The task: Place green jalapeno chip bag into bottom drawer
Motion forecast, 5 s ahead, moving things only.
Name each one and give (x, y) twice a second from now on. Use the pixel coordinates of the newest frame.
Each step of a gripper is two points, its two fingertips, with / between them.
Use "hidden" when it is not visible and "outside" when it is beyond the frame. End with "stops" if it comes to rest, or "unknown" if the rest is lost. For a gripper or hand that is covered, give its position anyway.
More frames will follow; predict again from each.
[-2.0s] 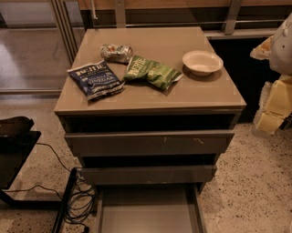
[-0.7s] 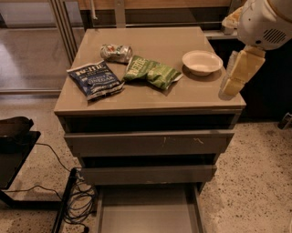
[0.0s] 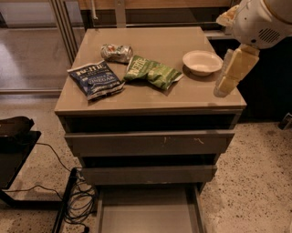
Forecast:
robot gripper: (219, 94)/(217, 20) (200, 89)/(199, 22) (186, 89)/(186, 27) (176, 91)/(176, 34) (165, 92)/(166, 40) (163, 93)/(166, 46) (161, 96)/(165, 52) (156, 96)/(161, 55) (152, 94)/(156, 60) (151, 86)/(154, 65) (150, 81)/(153, 68)

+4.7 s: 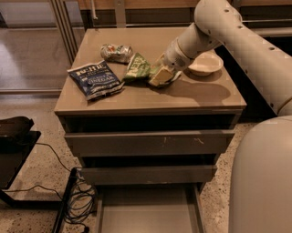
green jalapeno chip bag: (150, 71) (149, 72) (151, 72) (155, 71) (159, 71) (164, 75) (170, 89) (171, 114) (171, 118) (166, 143) (164, 167)
robot gripper: (151, 83)/(154, 67) (150, 81)/(153, 68) (153, 79)/(156, 67) (158, 77)/(161, 66) (163, 77)/(166, 64) (170, 84)/(173, 69) (177, 101)/(180, 86) (178, 126)/(181, 110) (178, 130)/(181, 114) (174, 157)/(177, 141) (172, 183)/(174, 165)

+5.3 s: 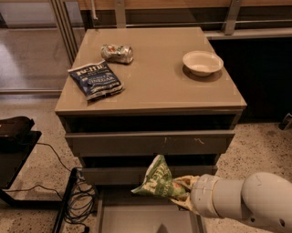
green jalapeno chip bag: (163, 182) (168, 180) (169, 180) (168, 181) (170, 185) (172, 191) (167, 198) (161, 198) (160, 198) (158, 201) (157, 204)
robot gripper: (171, 198)/(173, 182) (173, 195)/(176, 180) (174, 193)/(177, 179) (173, 194)/(176, 181) (176, 198)/(178, 185) (177, 203)/(180, 191) (172, 210)/(174, 199) (168, 208)/(169, 197) (165, 208)/(167, 198) (163, 210)/(165, 200) (162, 213)/(164, 203)

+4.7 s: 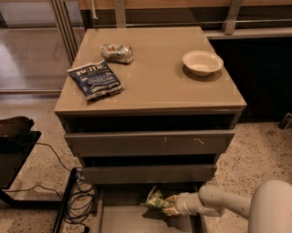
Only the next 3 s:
green jalapeno chip bag: (158, 202) (157, 205) (155, 208) stops
robot gripper: (162, 210)/(165, 200) (161, 214)/(164, 204) (160, 216)/(162, 206) (159, 217)/(161, 207) (159, 217)/(161, 207) (158, 220)/(162, 205) (158, 229)/(165, 198)

